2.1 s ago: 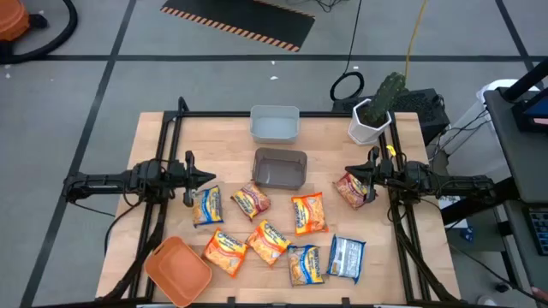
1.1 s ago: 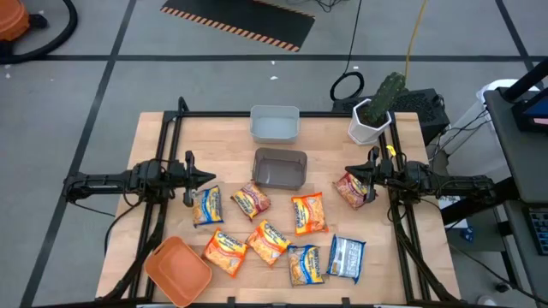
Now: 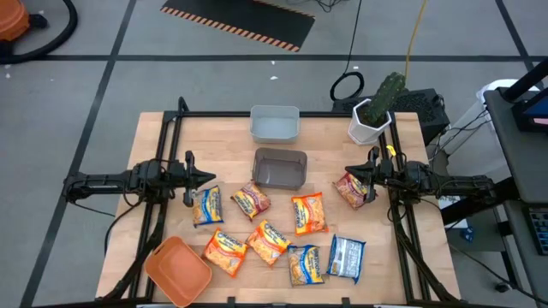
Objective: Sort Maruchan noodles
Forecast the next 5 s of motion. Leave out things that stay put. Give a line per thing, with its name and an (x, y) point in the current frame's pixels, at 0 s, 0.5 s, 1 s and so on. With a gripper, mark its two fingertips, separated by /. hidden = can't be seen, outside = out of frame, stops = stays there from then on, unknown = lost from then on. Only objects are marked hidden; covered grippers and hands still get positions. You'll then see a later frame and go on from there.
robot's left gripper: (216, 178)/(216, 178) (216, 178)/(216, 178) (216, 178)/(216, 178) (216, 178)/(216, 178) (216, 177)/(216, 177) (216, 177)/(216, 177) (216, 176)/(216, 177) (215, 176)/(215, 177) (215, 176)/(215, 176) (215, 172)/(214, 172) (217, 152)/(217, 152)
robot's right gripper: (344, 170)/(344, 170) (344, 170)/(344, 170) (344, 170)/(344, 170) (345, 170)/(345, 170) (343, 174)/(343, 174) (343, 170)/(343, 170) (345, 152)/(345, 152) (337, 141)/(337, 141) (330, 157)/(330, 157) (341, 163)/(341, 163) (352, 180)/(354, 177)

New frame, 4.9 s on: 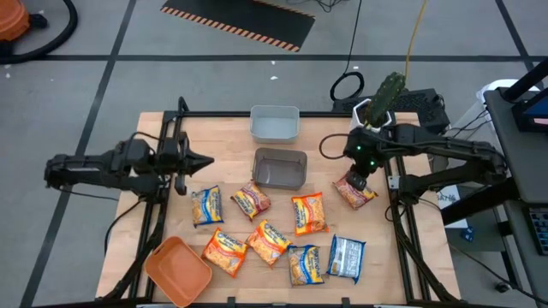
maroon noodle packet: (355, 188) (355, 188) (354, 188) (354, 188) (352, 188) (351, 188) (350, 189) (350, 190) (349, 189) (337, 193) (325, 210)
robot's left gripper: (216, 159)/(216, 159) (233, 145)/(233, 145) (250, 160)/(250, 160) (247, 166)/(247, 166) (244, 165)/(244, 165) (243, 164)/(243, 164) (243, 153)/(243, 153) (245, 155)/(245, 155) (246, 152)/(246, 152) (246, 152)/(246, 152) (248, 149)/(249, 157)
robot's right gripper: (349, 176)/(350, 175) (368, 196)/(373, 189) (369, 200)/(374, 190) (366, 206)/(370, 196) (354, 205)/(361, 198) (355, 213)/(363, 205) (356, 215)/(364, 208) (357, 210)/(365, 204) (356, 208)/(361, 205) (338, 204)/(338, 204) (326, 204)/(326, 204)

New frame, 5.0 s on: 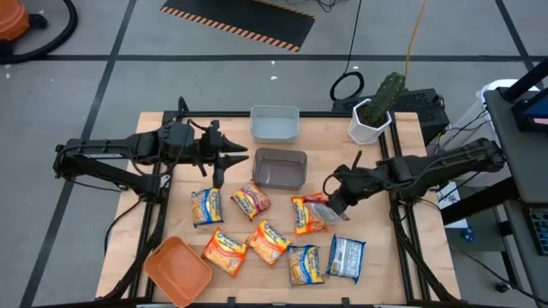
maroon noodle packet: (325, 210) (322, 199) (319, 188) (313, 182) (304, 184) (299, 181) (295, 175) (270, 157) (259, 123) (271, 101) (275, 93)
robot's left gripper: (248, 149)/(249, 157) (267, 145)/(270, 162) (290, 153)/(294, 172) (296, 162)/(300, 181) (298, 178)/(298, 194) (298, 183)/(297, 191) (291, 171)/(291, 179) (267, 151)/(267, 160) (255, 118)/(258, 127) (268, 97)/(273, 105) (267, 96)/(272, 101)
robot's right gripper: (326, 204)/(326, 204) (324, 201)/(324, 201) (325, 190)/(325, 190) (312, 180)/(312, 180) (301, 178)/(301, 178) (299, 174)/(299, 174) (303, 157)/(304, 156) (316, 136)/(317, 135) (316, 133)/(319, 131) (320, 136)/(322, 134) (325, 141)/(328, 138)

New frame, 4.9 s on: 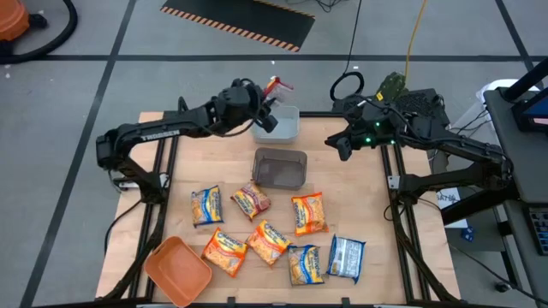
maroon noodle packet: (275, 93) hidden hidden (277, 129) stops
robot's left gripper: (268, 92)/(274, 98) (263, 109)/(269, 113) (257, 117)/(265, 121) (268, 123)/(279, 131) (259, 130)/(266, 139) (243, 153)/(247, 164) (239, 185)/(238, 199) (233, 190)/(233, 204) (229, 194)/(227, 208) (229, 193)/(228, 207) (232, 192)/(231, 203)
robot's right gripper: (325, 141)/(328, 139) (326, 139)/(329, 136) (326, 135)/(329, 132) (328, 127)/(332, 126) (322, 139)/(325, 138) (314, 155)/(317, 154) (312, 153)/(315, 152) (313, 150)/(316, 146) (314, 147)/(317, 143) (312, 143)/(314, 140) (311, 141)/(313, 138)

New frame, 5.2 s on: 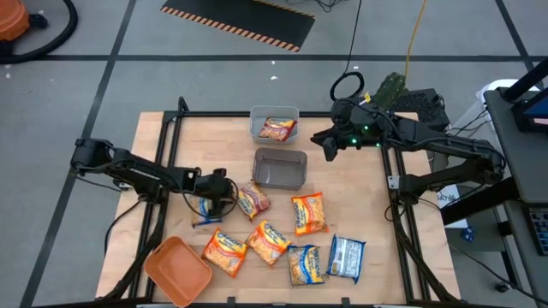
maroon noodle packet: (252, 200) (253, 198) (251, 195) (239, 195) (246, 188) (252, 181) (257, 176) (259, 175) (258, 176) (257, 167) (270, 127)
robot's left gripper: (233, 193)/(232, 202) (237, 193)/(237, 195) (240, 190)/(240, 191) (235, 185)/(235, 185) (239, 172)/(239, 173) (247, 166)/(247, 166) (255, 165)/(255, 165) (256, 165)/(256, 165) (255, 164)/(255, 164) (247, 146)/(250, 155) (227, 125)/(236, 132)
robot's right gripper: (311, 139)/(313, 136) (311, 137)/(314, 135) (311, 138)/(313, 136) (304, 151)/(306, 149) (278, 159)/(282, 154) (261, 168)/(266, 156) (267, 177)/(272, 162) (263, 180)/(267, 166) (263, 181)/(265, 174) (264, 171)/(266, 165) (274, 134)/(277, 130)

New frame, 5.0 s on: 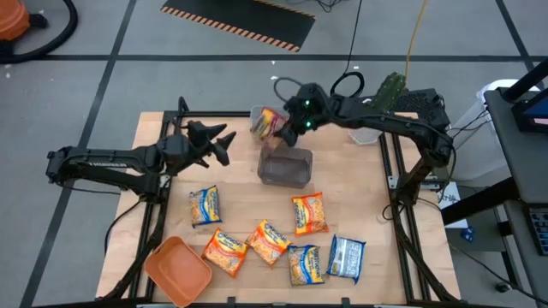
maroon noodle packet: (270, 127) (273, 105) (281, 108) (282, 115) (277, 119) (274, 120) stops
robot's left gripper: (227, 125)/(236, 132) (227, 132)/(236, 138) (232, 137)/(241, 143) (237, 143)/(244, 151) (239, 148)/(246, 157) (236, 161)/(241, 171) (213, 178)/(219, 188) (212, 179)/(217, 188) (215, 184)/(222, 191) (213, 187)/(220, 194) (215, 191)/(216, 191)
robot's right gripper: (274, 134)/(277, 130) (276, 108)/(280, 106) (280, 112)/(284, 113) (278, 120)/(283, 121) (278, 120)/(285, 123) (281, 123)/(290, 125) (296, 140)/(306, 140) (291, 157)/(299, 152) (292, 160)/(298, 154) (296, 160)/(300, 152) (297, 161)/(300, 153)

